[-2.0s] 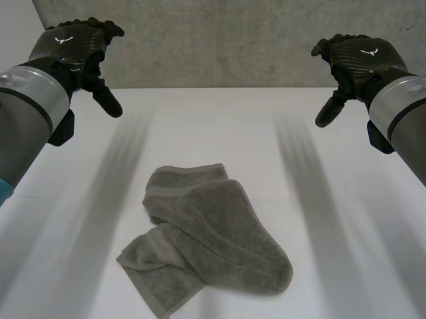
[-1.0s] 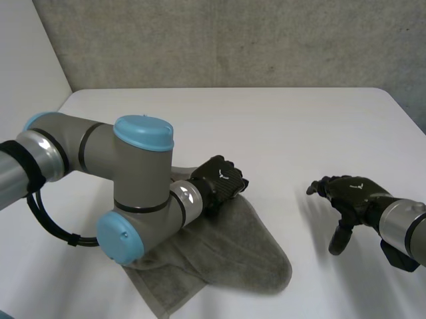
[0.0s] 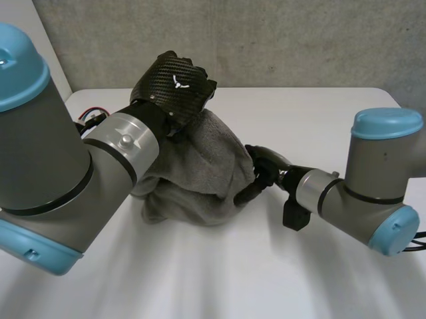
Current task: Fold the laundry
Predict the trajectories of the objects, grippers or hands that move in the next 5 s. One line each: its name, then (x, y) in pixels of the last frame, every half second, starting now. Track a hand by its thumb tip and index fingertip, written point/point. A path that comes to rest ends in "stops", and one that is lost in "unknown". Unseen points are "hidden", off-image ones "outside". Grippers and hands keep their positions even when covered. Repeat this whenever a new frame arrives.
gray towel: (194, 169) (232, 40) (206, 150) (197, 184) (197, 184) (197, 186) (197, 186) (192, 183) (190, 165) (193, 140) (198, 131)
left robot hand: (190, 124)/(212, 92) outside (156, 193)/(169, 161) (151, 181)/(169, 132) (150, 179)/(179, 129) (152, 187)/(185, 155) (143, 192)/(170, 171) (127, 172)/(149, 156) (116, 144)/(133, 124) (110, 119)/(121, 94) (111, 117)/(119, 88)
right robot hand: (236, 201)/(247, 148) outside (280, 209)/(263, 187) (267, 221)/(247, 175) (285, 233)/(259, 183) (293, 233)/(267, 183) (294, 233)/(268, 183) (283, 231)/(255, 178) (289, 191)/(266, 145) (314, 127)/(299, 96) (323, 105)/(311, 84)

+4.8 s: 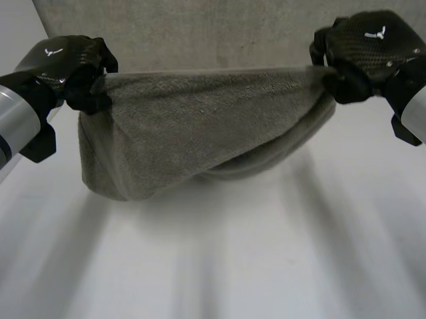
gray towel: (194, 124) (203, 142) (211, 160) (214, 175) (208, 182) stops
left robot hand: (106, 104)/(113, 75) (118, 135)/(127, 108) (129, 167)/(140, 141) (134, 192)/(150, 157) (125, 202)/(149, 153) (130, 236)/(154, 191) (138, 251)/(160, 210) (147, 243)/(165, 211) (147, 243)/(166, 207) (144, 244)/(166, 203) (142, 244)/(166, 201)
right robot hand: (329, 88)/(318, 67) (314, 131)/(300, 109) (299, 173)/(281, 151) (295, 207)/(274, 184) (323, 210)/(303, 184) (329, 217)/(308, 190) (328, 220)/(306, 193) stops

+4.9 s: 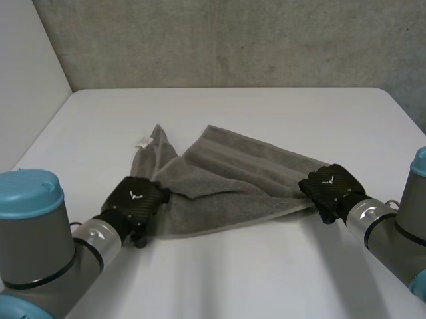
gray towel: (210, 184) (210, 184) (210, 183) (213, 179) (201, 176) (182, 173) (177, 170) (193, 137) (230, 119) (235, 83) (228, 134)
left robot hand: (141, 245)/(166, 200) (146, 241)/(166, 206) (140, 231)/(156, 205) (97, 194)/(108, 171) (62, 161)/(71, 139) (39, 135)/(48, 110) (35, 126)/(45, 100) (19, 104)/(26, 77) (34, 86)/(39, 63) outside (107, 171)/(116, 153)
right robot hand: (328, 221)/(306, 193) (328, 221)/(306, 193) (325, 221)/(303, 193) (313, 218)/(292, 190) (289, 218)/(268, 185) (268, 218)/(246, 181) (293, 205)/(277, 177) (310, 191)/(299, 173) outside outside (340, 177)/(326, 163)

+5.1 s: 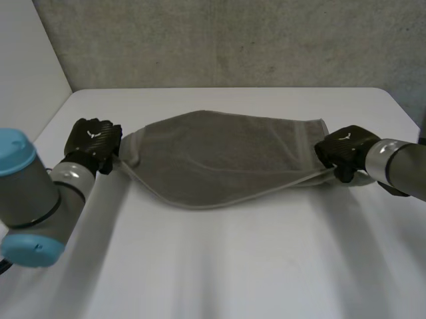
gray towel: (228, 156) (234, 170) (241, 183) (234, 172) (228, 160) (232, 161) (235, 163) (228, 171) (228, 171) (233, 172) (283, 181)
left robot hand: (107, 171)/(116, 153) (99, 158)/(108, 140) (91, 145)/(100, 128) (72, 162)/(81, 141) (52, 179)/(62, 154) (76, 162)/(83, 142) (96, 152)/(103, 126) (98, 166)/(110, 105) (103, 167)/(111, 103) (104, 170)/(111, 106) (99, 167)/(106, 102)
right robot hand: (340, 177)/(326, 163) (360, 161)/(344, 144) (380, 144)/(362, 125) (376, 156)/(359, 136) (373, 167)/(356, 147) (361, 143)/(345, 123) (352, 131)/(336, 104) (355, 173)/(333, 124) (345, 187)/(331, 162) (366, 185)/(353, 165) (425, 166)/(425, 136)

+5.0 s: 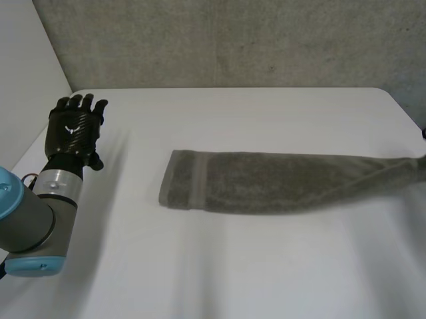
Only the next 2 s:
gray towel: (283, 181) (233, 183) (230, 186) (221, 189) (213, 192)
left robot hand: (99, 167)/(106, 102) (102, 169)/(110, 104) (156, 165)/(173, 98) (146, 157)/(154, 87) (136, 148)/(136, 76)
right robot hand: (425, 166)/(425, 136) (182, 188)/(166, 164) (272, 194)/(246, 142) (239, 187)/(214, 141) (207, 181)/(181, 139)

